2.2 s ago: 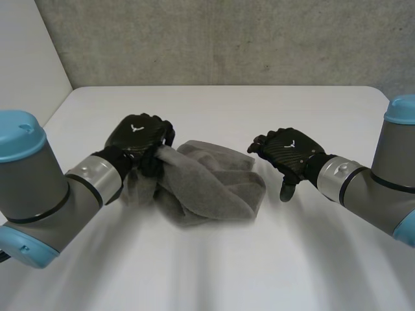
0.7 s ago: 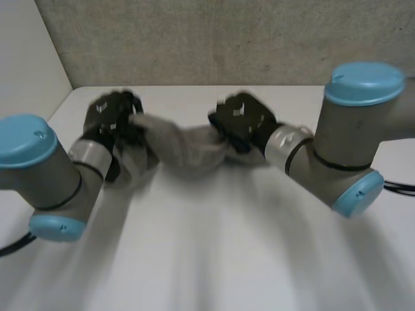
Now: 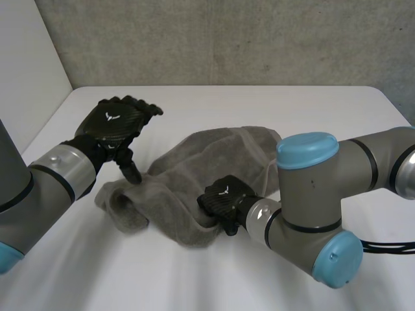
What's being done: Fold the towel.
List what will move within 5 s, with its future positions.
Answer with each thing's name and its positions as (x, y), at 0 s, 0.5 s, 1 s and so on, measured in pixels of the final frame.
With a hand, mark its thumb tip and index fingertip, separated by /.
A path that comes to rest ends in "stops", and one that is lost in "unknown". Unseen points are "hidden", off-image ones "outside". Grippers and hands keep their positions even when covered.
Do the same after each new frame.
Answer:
gray towel: (195, 185) (194, 155) (193, 125) (186, 144) (179, 163) (177, 165) (176, 166) (188, 168) (204, 169) (220, 171) (222, 168)
left hand: (138, 182)/(161, 113) (148, 134)/(164, 88) (159, 86)/(166, 64) (141, 130)/(147, 107) (124, 174)/(128, 150) (116, 175)/(119, 152) (108, 177)/(111, 154) (116, 167)/(119, 147) (127, 154)/(132, 136) (139, 142)/(144, 126) (130, 169)/(146, 134)
right hand: (230, 233)/(201, 207) (233, 172)/(207, 144) (237, 111)/(214, 82) (237, 157)/(211, 117) (237, 202)/(207, 152) (249, 195)/(222, 156) (261, 188)/(237, 161) (280, 170)/(257, 147) (301, 150)/(279, 129) (322, 129)/(301, 110) (328, 157)/(307, 135)

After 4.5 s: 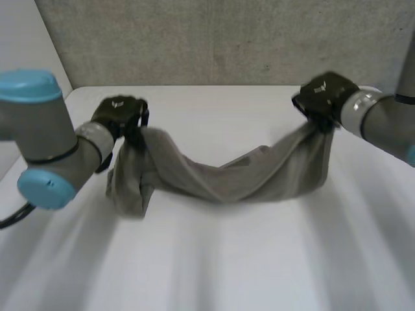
gray towel: (220, 171) (222, 168) (224, 165) (223, 164) (222, 164) (220, 163) (227, 155) (233, 126) (215, 93) (215, 123) (227, 164)
left hand: (139, 142)/(144, 126) (130, 169)/(146, 134) (120, 196)/(148, 142) (117, 201)/(147, 150) (118, 191)/(144, 156) (116, 180)/(139, 154) (96, 147)/(113, 120) (83, 77)/(90, 56) (101, 57)/(106, 41) (91, 122)/(98, 103) (84, 159)/(92, 139)
right hand: (322, 129)/(301, 110) (328, 157)/(307, 135) (335, 185)/(313, 160) (336, 197)/(315, 172) (335, 200)/(314, 176) (339, 193)/(318, 168) (368, 156)/(347, 133) (380, 83)/(362, 65) (338, 63)/(323, 43) (354, 137)/(334, 112) (378, 171)/(357, 153)

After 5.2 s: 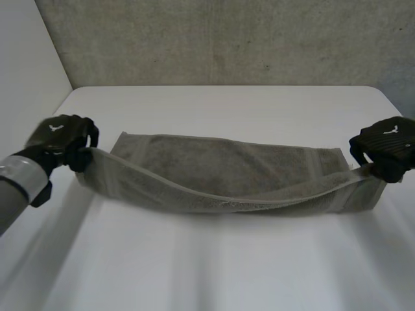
gray towel: (229, 176) (230, 172) (231, 168) (231, 168) (231, 166) (260, 171) (244, 172) (231, 179) (231, 179) (234, 180) (240, 184)
left hand: (84, 167)/(93, 148) (106, 158)/(112, 121) (128, 150)/(131, 94) (130, 167)/(133, 106) (134, 171)/(137, 108) (133, 169)/(136, 104) (134, 163)/(137, 95) (150, 167)/(157, 98) (176, 183)/(188, 113) (175, 184)/(188, 115) (171, 178)/(181, 108)
right hand: (384, 178)/(361, 163) (362, 169)/(342, 138) (340, 160)/(324, 113) (351, 179)/(333, 139) (356, 193)/(339, 166) (379, 172)/(363, 148) (233, 149)/(205, 117) (250, 178)/(212, 128) (305, 207)/(285, 173) (304, 209)/(286, 180) (295, 209)/(275, 182)

